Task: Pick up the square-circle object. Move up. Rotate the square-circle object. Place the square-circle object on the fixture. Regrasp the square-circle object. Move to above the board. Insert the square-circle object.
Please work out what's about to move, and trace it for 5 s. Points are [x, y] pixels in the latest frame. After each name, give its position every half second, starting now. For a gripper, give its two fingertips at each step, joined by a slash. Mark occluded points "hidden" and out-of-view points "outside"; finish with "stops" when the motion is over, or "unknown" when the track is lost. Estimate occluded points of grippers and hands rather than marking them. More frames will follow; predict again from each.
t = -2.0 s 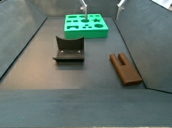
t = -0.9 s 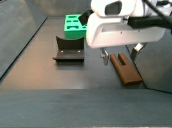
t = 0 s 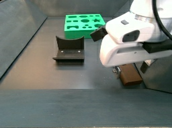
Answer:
brown square-circle object: [126, 69] [126, 69] [123, 69] [121, 69] [120, 69] [120, 69] [119, 69] [117, 67] [118, 63] [118, 53] [111, 36]
gripper: [118, 77]/[141, 72] [121, 80]/[143, 75] [115, 81]/[136, 76] [110, 83]/[131, 78] [109, 79]/[131, 76] [109, 79]/[130, 76] [115, 78]/[125, 77] [113, 77]/[123, 76] [113, 72]/[123, 72] [112, 64]/[123, 63] [105, 43]/[115, 43]

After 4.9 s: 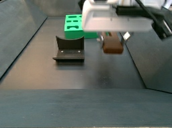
brown square-circle object: [111, 37] [111, 33] [115, 34] [118, 36] [121, 39] [124, 42] [123, 44] [123, 47] [120, 48] [116, 49] [114, 52]
gripper: [105, 46]/[115, 46] [105, 41]/[115, 42] [105, 40]/[115, 43] [106, 40]/[114, 44] [108, 39]/[113, 45] [109, 39]/[111, 45] [111, 39]/[109, 45] [113, 40]/[107, 44] [114, 40]/[106, 43] [115, 41]/[105, 42] [115, 43]/[105, 43]

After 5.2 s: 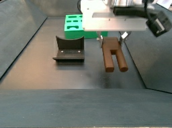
brown square-circle object: [113, 54] [111, 62] [110, 66] [109, 68] stops
gripper: [115, 47]/[105, 47] [113, 55]/[104, 55] [112, 59]/[103, 60] [111, 61]/[102, 62] [116, 58]/[97, 59] [119, 49]/[98, 49] [121, 40]/[99, 42] [118, 41]/[101, 47] [115, 39]/[104, 49] [111, 38]/[109, 50] [108, 38]/[113, 50]

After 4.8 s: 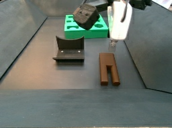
brown square-circle object: [109, 69] [109, 69] [109, 69] [109, 69] [109, 69] [109, 69] [109, 69] [109, 69] [109, 68] [110, 63] [112, 54]
gripper: [109, 38]/[111, 50] [106, 38]/[115, 50] [103, 39]/[119, 49] [100, 40]/[121, 47] [99, 42]/[122, 45] [99, 44]/[121, 44] [99, 51]/[120, 52] [98, 58]/[118, 58] [101, 62]/[113, 62] [103, 56]/[112, 56] [104, 48]/[113, 48]

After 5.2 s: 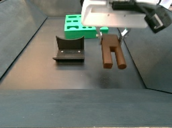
brown square-circle object: [112, 51] [115, 40] [119, 26] [102, 8] [90, 2] [80, 4] [74, 14] [71, 16] [72, 17] [72, 23] [71, 35]
gripper: [104, 44]/[114, 44] [106, 33]/[117, 33] [108, 21]/[120, 21] [94, 7]/[104, 7] [85, 2]/[94, 3] [76, 2]/[86, 3] [69, 9]/[79, 10] [65, 9]/[75, 9] [66, 7]/[76, 7] [67, 12]/[76, 12] [67, 27]/[76, 27]

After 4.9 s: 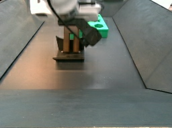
brown square-circle object: [71, 34] [70, 41] stops
gripper: [67, 25]/[76, 25] [61, 27]/[80, 28] [59, 13]/[79, 14] [62, 5]/[83, 6] [76, 5]/[97, 6] [88, 12]/[107, 13] [89, 24]/[106, 28] [90, 25]/[103, 30] [92, 26]/[101, 30] [93, 28]/[97, 29] [92, 28]/[93, 29]

